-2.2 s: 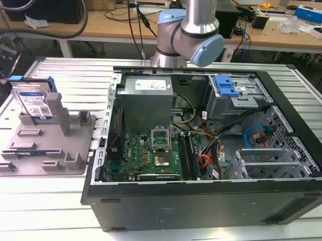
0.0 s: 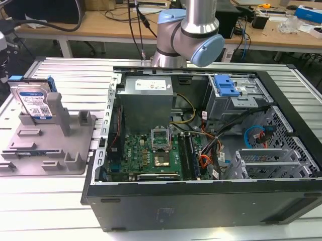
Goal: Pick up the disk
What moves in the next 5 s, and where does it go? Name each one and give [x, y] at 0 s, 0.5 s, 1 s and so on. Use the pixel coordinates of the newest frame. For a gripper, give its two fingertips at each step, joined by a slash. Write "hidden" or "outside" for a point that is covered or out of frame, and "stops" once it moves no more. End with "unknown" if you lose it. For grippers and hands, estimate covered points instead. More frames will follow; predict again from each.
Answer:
robot gripper: [10, 90]/[0, 93] [10, 90]/[0, 92] [11, 89]/[0, 90] [13, 89]/[2, 88] [14, 88]/[4, 85] [16, 88]/[6, 83] [16, 88]/[7, 82] [16, 88]/[8, 81] [15, 88]/[8, 80] stops

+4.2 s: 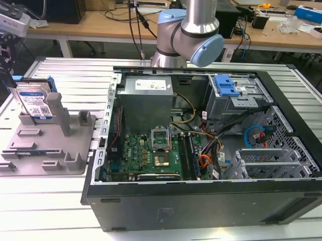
robot gripper: [15, 88]/[9, 79] [13, 88]/[9, 78] [12, 88]/[10, 78] [10, 87]/[11, 76] [7, 84]/[14, 73] [11, 81]/[19, 69] [11, 79]/[21, 66] [10, 76]/[20, 64] [10, 78]/[19, 65] stops

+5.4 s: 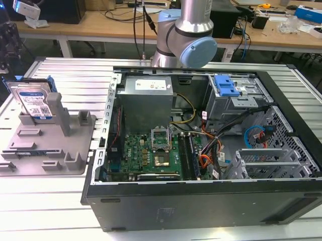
robot gripper: [11, 81]/[19, 68] [11, 83]/[20, 69] [12, 84]/[20, 71] [13, 86]/[21, 73] [14, 88]/[22, 74] [14, 90]/[23, 76] [15, 92]/[23, 78] [16, 92]/[24, 79] [18, 93]/[25, 80] stops

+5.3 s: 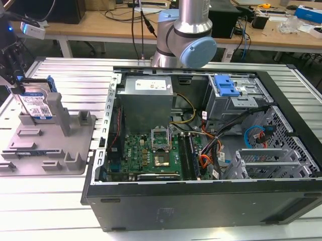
hard disk in blue caddy: [35, 100] [35, 100] [35, 100] [35, 100] [35, 100] [35, 99] [33, 96] [32, 93] [30, 90] [26, 82] [21, 71]
robot gripper: [20, 93]/[24, 83] [20, 93]/[24, 83] [20, 94]/[24, 83] [20, 94]/[24, 83] [20, 94]/[24, 84] [19, 93]/[23, 83] [17, 89]/[21, 80] [15, 86]/[19, 77] [13, 82]/[17, 73] [7, 73]/[12, 64] [1, 59]/[5, 51]

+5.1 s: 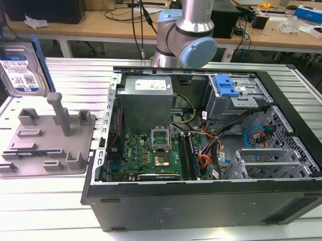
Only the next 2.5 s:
hard disk in blue caddy: [20, 68] [15, 58] [11, 50] [8, 43] [5, 36] [3, 32]
robot gripper: [0, 56]/[4, 48] [0, 44]/[1, 37] [0, 37]/[0, 30] outside outside outside

